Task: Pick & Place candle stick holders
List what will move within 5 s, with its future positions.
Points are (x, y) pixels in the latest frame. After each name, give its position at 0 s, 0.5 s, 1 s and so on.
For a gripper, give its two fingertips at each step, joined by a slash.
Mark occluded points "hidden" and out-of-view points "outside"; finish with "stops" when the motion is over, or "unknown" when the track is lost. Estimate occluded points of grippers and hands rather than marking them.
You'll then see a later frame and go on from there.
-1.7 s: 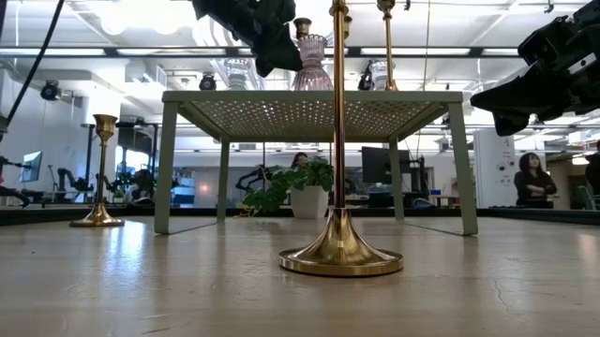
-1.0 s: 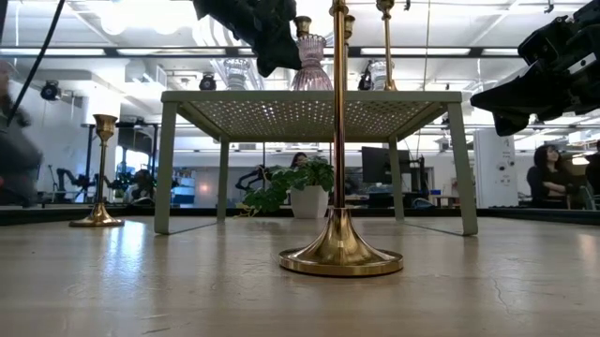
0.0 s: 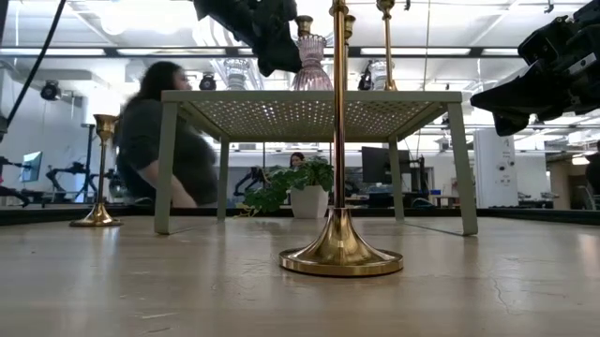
tall brass candlestick holder: (340, 131) (340, 131) (340, 131) (340, 131) (340, 131) (340, 131) (340, 131) (338, 129) (325, 116) (312, 104) (296, 86)
robot's left gripper: (310, 74)/(310, 71) (308, 77)/(310, 72) (271, 60)/(271, 51) outside outside outside (262, 34)/outside (318, 60)/(311, 21) (351, 57)/(344, 9) (374, 41)/(374, 34) outside

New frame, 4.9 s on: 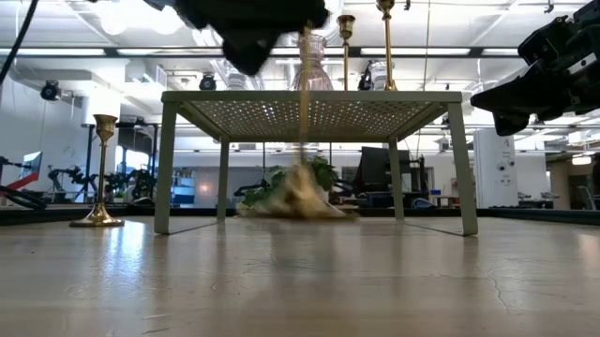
tall brass candlestick holder: (302, 94) (274, 54) (246, 14) (253, 29) (262, 53) (260, 65) (260, 67) (262, 67) stops
robot's left gripper: (339, 1)/outside outside outside (257, 6)/(257, 5) (274, 48)/(275, 47) (265, 57)/(265, 56) (266, 60)/(266, 59) (272, 63)/(272, 62) (272, 65)/(272, 61) (271, 68)/(271, 61) (257, 72)/(258, 59)

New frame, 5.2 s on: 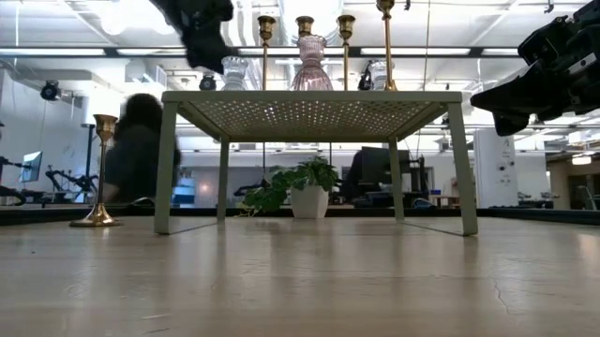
short brass candlestick holder: (100, 171) (100, 171) (100, 171) (100, 171) (100, 171) (100, 171) (100, 171) (100, 171) (100, 171) (117, 151) (130, 91)
robot's left gripper: (234, 76)/(236, 67) (167, 62)/(175, 57) (138, 85)/(146, 74) (122, 83)/(132, 72) (81, 117)/(93, 112) (55, 151)/(66, 154) (69, 168)/(86, 172) (86, 172)/(112, 174) (101, 188)/(108, 188) (124, 168)/(125, 168) (138, 104)/(139, 104)

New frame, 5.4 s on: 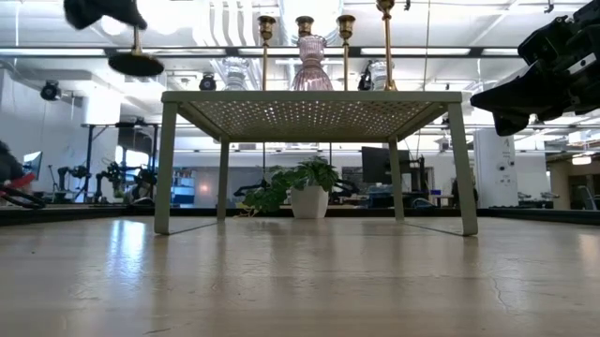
short brass candlestick holder: (136, 28) (165, 11) (189, 20) (214, 29) (238, 36) (246, 44) (253, 50) stops
robot's left gripper: (148, 29)/(148, 27) outside outside (230, 17)/(229, 15) (253, 37)/(252, 35) (262, 47)/(261, 45) (264, 60)/(263, 59) (263, 64)/(261, 61) (259, 76)/(255, 66) (236, 55)/(228, 36) outside

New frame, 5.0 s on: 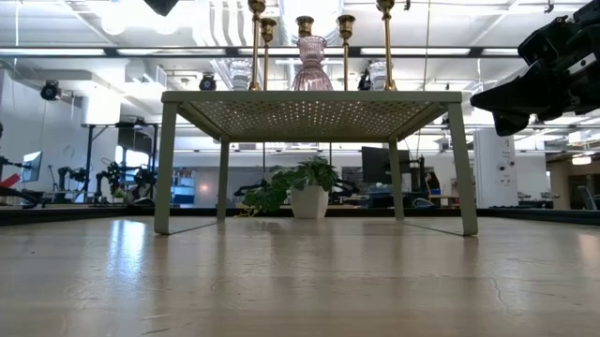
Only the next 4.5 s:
robot's left gripper: outside (190, 11)/outside (154, 47)/(135, 36) (130, 64)/(107, 58) (145, 79)/(127, 73) (137, 72)/(116, 65) (134, 71)/(111, 63) stops

